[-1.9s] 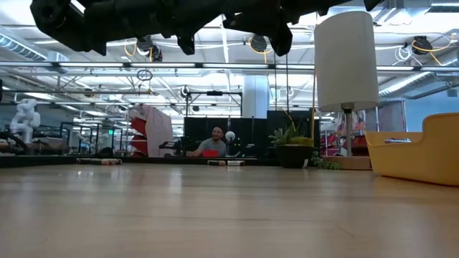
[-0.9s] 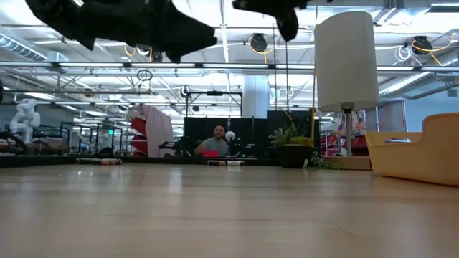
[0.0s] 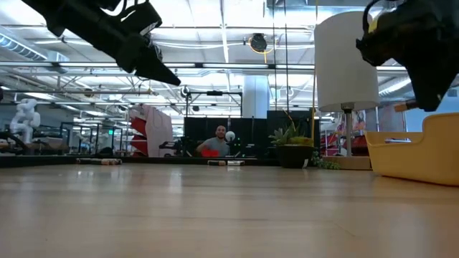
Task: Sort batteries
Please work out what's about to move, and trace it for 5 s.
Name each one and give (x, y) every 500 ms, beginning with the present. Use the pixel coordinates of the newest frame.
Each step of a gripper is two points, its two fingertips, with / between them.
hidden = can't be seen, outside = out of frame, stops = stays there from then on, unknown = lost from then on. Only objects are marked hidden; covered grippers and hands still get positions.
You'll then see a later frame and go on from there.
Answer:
black and copper battery: (410, 105) (423, 113) hidden hidden hidden hidden hidden hidden hidden hidden hidden
silver and pink battery: hidden hidden hidden hidden hidden hidden hidden hidden hidden (21, 168) (165, 99)
robot's left gripper: (181, 84)/(181, 84) (182, 83)/(182, 82) (181, 83)/(180, 81) (128, 131)/(129, 127) (9, 162)/(6, 165) (34, 152)/(28, 158) (6, 149)/outside outside outside (41, 169)/(37, 170) (178, 92)/(177, 89)
robot's right gripper: (425, 109)/(427, 110) (440, 119)/(443, 118) (446, 129)/(452, 126) (320, 81)/(329, 81) (275, 86)/(282, 86) (273, 91)/(280, 91) (274, 98)/(280, 99) (284, 102)/(289, 103) (283, 101)/(288, 102) (283, 102)/(289, 102) (294, 110)/(297, 110)

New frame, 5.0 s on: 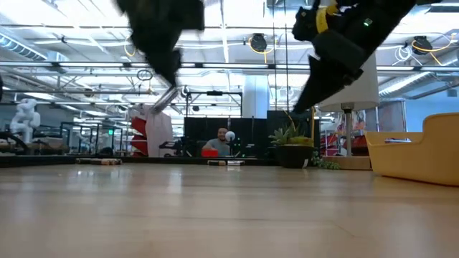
robot's left gripper: (178, 92)/(177, 89) outside outside outside outside outside outside outside outside outside outside
robot's right gripper: (294, 110)/(297, 110) (334, 89)/(342, 89) (357, 97)/(364, 96) (366, 96)/(376, 94) (369, 96)/(379, 94) (366, 95)/(376, 93) (356, 95)/(366, 95) stops

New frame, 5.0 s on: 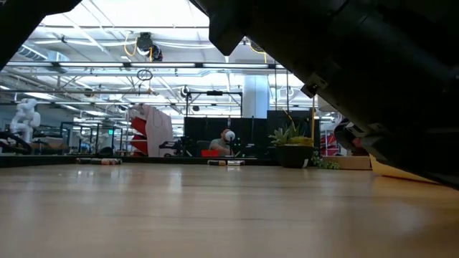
robot's left gripper: outside outside outside outside outside outside outside outside (291, 100)/(285, 109) (168, 88)/(156, 96) (119, 114)/(124, 118)
robot's right gripper: (354, 96)/(363, 96) (354, 96)/(363, 96) (356, 95)/(365, 95) (362, 95)/(370, 94) (367, 76)/(374, 78) (366, 70)/(373, 73) (366, 70)/(373, 72) (368, 72)/(376, 74) (366, 70)/(374, 73) (372, 79)/(379, 82) (371, 87)/(378, 90)

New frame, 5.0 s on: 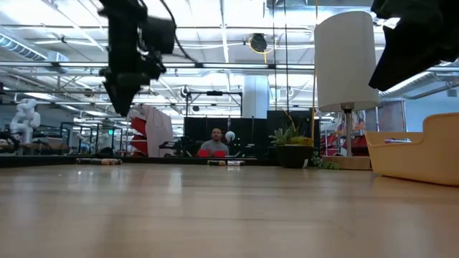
black and copper battery: (115, 162) (115, 162) (115, 162) (115, 162) (115, 162) (115, 162) (115, 162) (115, 162) (131, 154) (158, 141) (186, 127)
robot's left gripper: (119, 114)/(124, 118) (118, 145)/(119, 151) (113, 152)/(115, 157) (112, 155)/(116, 159) (114, 157)/(120, 160) (113, 157)/(121, 160) (110, 157)/(123, 160) (110, 160)/(125, 162) (118, 165)/(131, 166) (125, 163)/(128, 163) (169, 139)/(172, 137)
robot's right gripper: (371, 87)/(378, 90) (366, 84)/(371, 86) (353, 81)/(360, 81) stops

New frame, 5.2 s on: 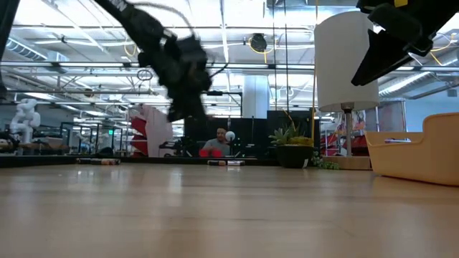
black and copper battery: (196, 122) (270, 57) (328, 54) (386, 80) hidden hidden hidden hidden hidden hidden hidden
robot's left gripper: (204, 122)/(206, 119) (271, 79)/(270, 74) (326, 46)/(327, 41) (404, 94)/(409, 90) (425, 129)/(433, 124) (417, 128)/(429, 117) (272, 142)/(271, 139) (213, 136)/(210, 137) (216, 153)/(213, 155) (219, 156)/(215, 158) (213, 173)/(211, 173)
robot's right gripper: (353, 84)/(359, 84) (355, 86)/(360, 85) (360, 88)/(360, 89) (340, 35)/(347, 40) (342, 35)/(348, 38) (341, 33)/(347, 37) (343, 37)/(349, 41) (354, 64)/(359, 68) (358, 98)/(364, 99) (369, 131)/(376, 131) (364, 132)/(371, 130)

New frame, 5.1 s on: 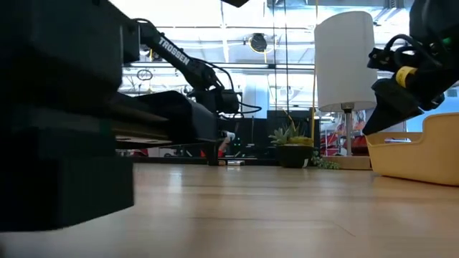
black and copper battery: (217, 163) (238, 114) (297, 72) (386, 86) hidden hidden hidden hidden hidden hidden hidden
robot's left gripper: (212, 173)/(211, 173) (224, 122)/(224, 121) (292, 81)/(291, 79) (416, 71)/(420, 68) (436, 133)/(442, 131) (398, 120)/(416, 108) (273, 122)/(273, 120) (199, 148)/(197, 149) (219, 151)/(217, 154) (220, 154)/(218, 156) (217, 162)/(215, 165)
robot's right gripper: (363, 132)/(371, 130) (360, 129)/(368, 129) (336, 15)/(338, 27) outside outside outside outside outside outside outside outside

